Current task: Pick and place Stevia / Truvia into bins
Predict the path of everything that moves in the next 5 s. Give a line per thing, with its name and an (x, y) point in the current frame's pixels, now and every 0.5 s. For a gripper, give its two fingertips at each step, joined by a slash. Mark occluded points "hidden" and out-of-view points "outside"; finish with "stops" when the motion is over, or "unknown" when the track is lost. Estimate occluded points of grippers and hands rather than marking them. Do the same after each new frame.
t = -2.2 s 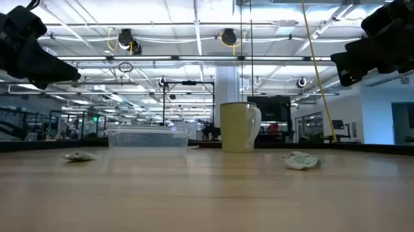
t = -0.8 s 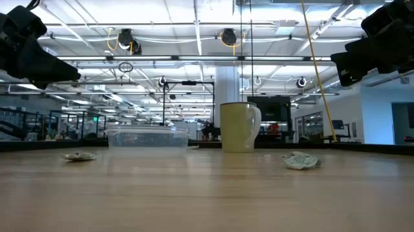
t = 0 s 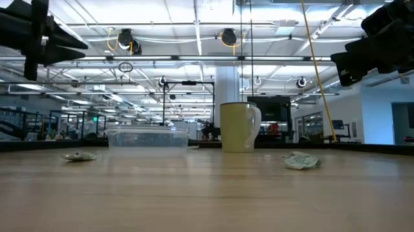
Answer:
robot's left gripper: (86, 53)/(88, 45) (85, 53)/(88, 47) (95, 44)/(97, 37) (122, 53)/(123, 50) (168, 88)/(174, 85) (195, 134)/(201, 134) (194, 138)/(200, 138) (191, 146)/(196, 148) (194, 147)/(194, 147) (176, 136)/(176, 136) (189, 111)/(192, 112)
robot's right gripper: (347, 47)/(334, 57) (341, 36)/(329, 45) (312, 47)/(311, 53) (275, 69)/(277, 72) (267, 55)/(269, 58) (270, 58)/(272, 59) (274, 67)/(276, 67) (274, 67)/(276, 67) (274, 67)/(276, 67) (275, 69)/(277, 69) (273, 65)/(275, 66)

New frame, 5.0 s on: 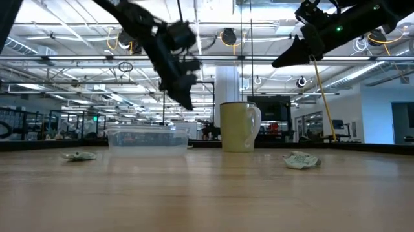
small sweetener packet: (186, 147) (186, 147) (177, 132) (163, 106) (153, 109) (163, 127) (169, 141) (171, 150) stops
robot's left gripper: (189, 111)/(192, 112) (181, 139)/(185, 140) (173, 148)/(175, 149) (162, 105)/(162, 105) (153, 111)/(153, 111) (152, 129)/(153, 129) (168, 147)/(169, 147) (172, 134)/(174, 135) (142, 85)/(143, 83) (66, 129)/(64, 131) (77, 151)/(76, 154)
robot's right gripper: (273, 65)/(275, 66) (270, 59)/(272, 60) (270, 59)/(272, 59) (272, 64)/(274, 64) (273, 65)/(275, 66) (274, 68)/(275, 68) (273, 71)/(274, 70) (276, 74)/(275, 74) (277, 65)/(274, 65) stops

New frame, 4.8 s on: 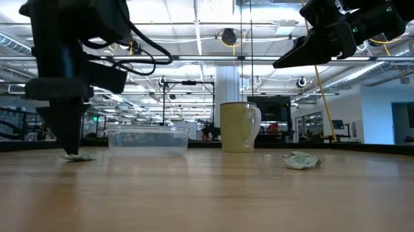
flattened sweetener packet: (79, 157) (77, 157) (77, 157) (77, 157) (78, 156) (90, 140) (150, 90) (150, 117) (151, 144) (150, 151) (150, 151)
robot's left gripper: (73, 151)/(72, 154) (80, 152)/(79, 154) (68, 148)/(65, 149) (57, 149)/(55, 150) (61, 160)/(61, 161) (69, 147)/(69, 148) (150, 93)/(150, 93) (151, 115)/(152, 115) (145, 138)/(149, 138) (148, 118)/(151, 117) (89, 78)/(88, 74)

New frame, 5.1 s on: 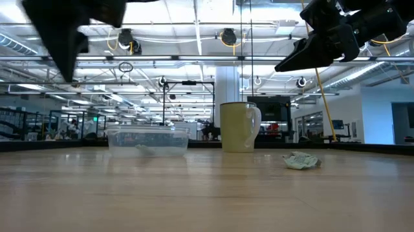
pale sweetener packet: hidden hidden hidden hidden (136, 110) (138, 135) (140, 151) stops
crumpled sweetener packet: (299, 157) (299, 157) (299, 157) (299, 157) (299, 157) (299, 157) (299, 157) (299, 157) (299, 156) (298, 156) (278, 131)
robot's left gripper: (69, 83)/(65, 76) outside outside outside (117, 91)/(118, 91) (130, 118)/(131, 118) (125, 116)/(127, 116) (148, 92)/(149, 89) (147, 91)/(148, 89) (148, 91)/(148, 89) (173, 83)/(174, 81)
robot's right gripper: (280, 69)/(276, 69) (281, 71)/(277, 72) (281, 71)/(277, 72) (281, 71)/(277, 72) (279, 67)/(275, 68) (278, 65)/(274, 66) (285, 78)/(282, 80) (299, 127)/(290, 124) (300, 150)/(294, 147) (302, 158)/(296, 155) (272, 132)/(272, 132)

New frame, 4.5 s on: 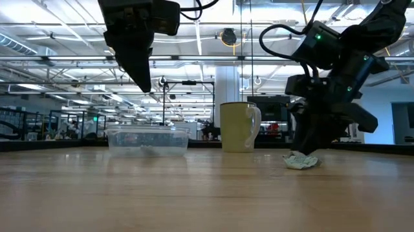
crumpled sweetener packet: (298, 156) (278, 131) (258, 105) (241, 85) (227, 90) (178, 104) (140, 118) (143, 135) (138, 148) stops
robot's left gripper: (148, 91)/(148, 89) (173, 83)/(174, 81) (208, 66)/(211, 62) (237, 83)/(245, 72) (238, 81)/(239, 80) (190, 107)/(190, 107) (141, 113)/(141, 113) (144, 125)/(144, 125) (154, 109)/(150, 105) (174, 90)/(172, 89) (174, 90)/(174, 88)
robot's right gripper: (302, 158)/(296, 155) (272, 132)/(272, 132) (245, 85)/(245, 85) (244, 83)/(244, 83) (244, 82)/(244, 82) (248, 96)/(244, 92) (248, 98)/(244, 94) (249, 99)/(245, 94) (264, 103)/(256, 101) (294, 148)/(278, 146) (293, 133)/(277, 132)

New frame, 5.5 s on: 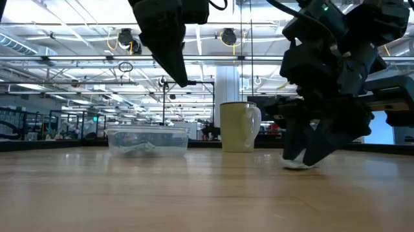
crumpled sweetener packet: (299, 160) (254, 146) (221, 106) (213, 90) (213, 78) (207, 80) (166, 101) (158, 125) (133, 143) (132, 148) (132, 148)
robot's left gripper: (185, 86)/(185, 84) (203, 77)/(206, 72) (208, 76)/(212, 74) (207, 77)/(212, 77) (206, 80)/(210, 80) (207, 80)/(208, 80) (159, 102)/(159, 102) (152, 125)/(153, 126) (161, 123)/(165, 125) (164, 107)/(167, 99) (10, 124)/outside
robot's right gripper: (302, 163)/(285, 160) (253, 140)/(252, 140) (229, 106)/(229, 106) (220, 91)/(220, 91) (216, 77)/(216, 76) (215, 81)/(217, 78) (217, 83)/(221, 77) stops

